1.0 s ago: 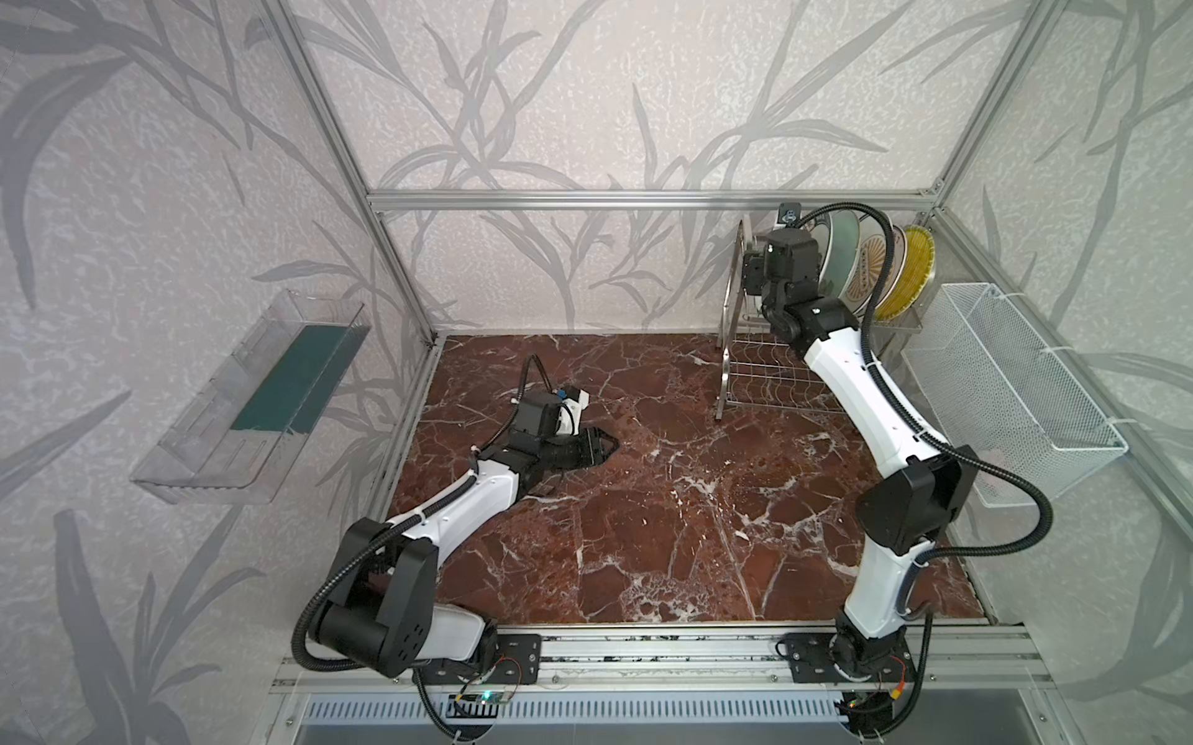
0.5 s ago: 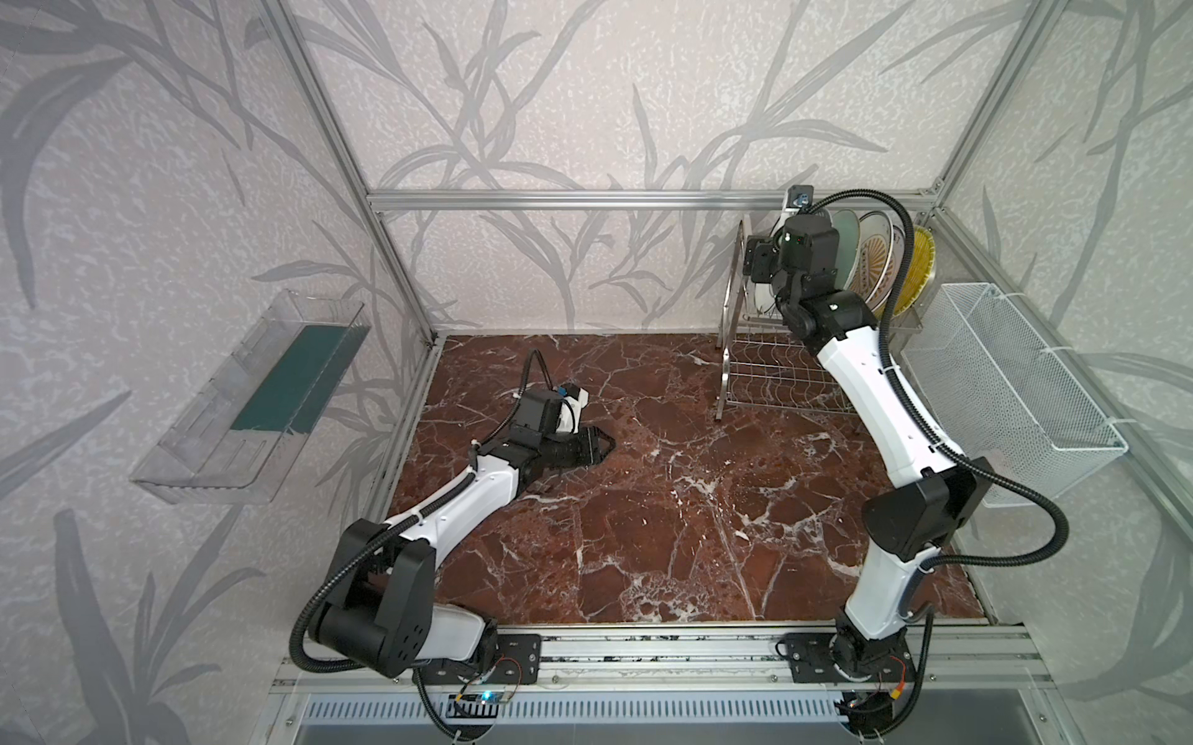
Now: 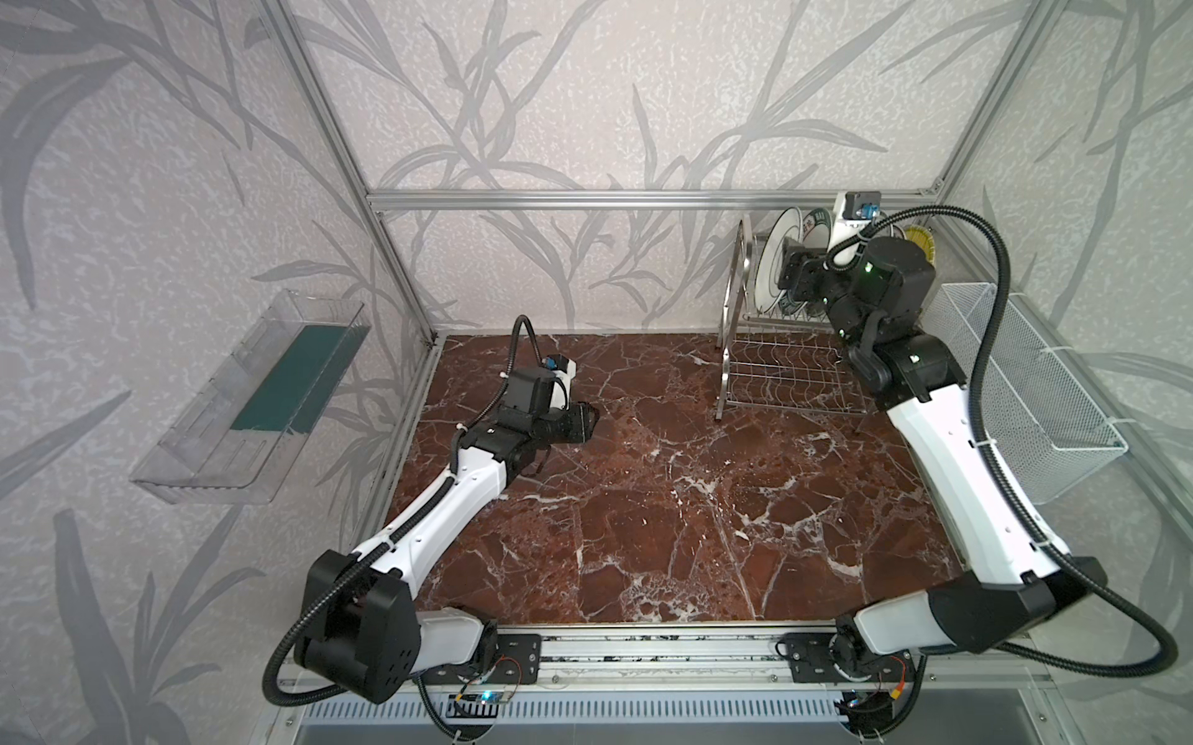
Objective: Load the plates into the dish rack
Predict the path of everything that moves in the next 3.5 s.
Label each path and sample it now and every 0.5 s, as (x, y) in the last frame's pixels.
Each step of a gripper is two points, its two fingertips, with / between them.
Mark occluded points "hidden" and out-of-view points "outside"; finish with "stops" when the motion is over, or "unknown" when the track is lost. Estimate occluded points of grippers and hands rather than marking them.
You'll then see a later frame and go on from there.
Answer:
robot's left gripper: (581, 415)/(598, 414) (543, 406)/(586, 402) (488, 403)/(535, 395) (443, 445)/(490, 430) (471, 454)/(513, 446) (472, 433)/(514, 428) stops
robot's right gripper: (786, 240)/(839, 238) (766, 355)/(821, 352) (790, 397)/(840, 403) (806, 425)/(854, 435) (802, 430)/(848, 437) (799, 433)/(846, 437) (783, 438)/(826, 439) (767, 438)/(809, 434)

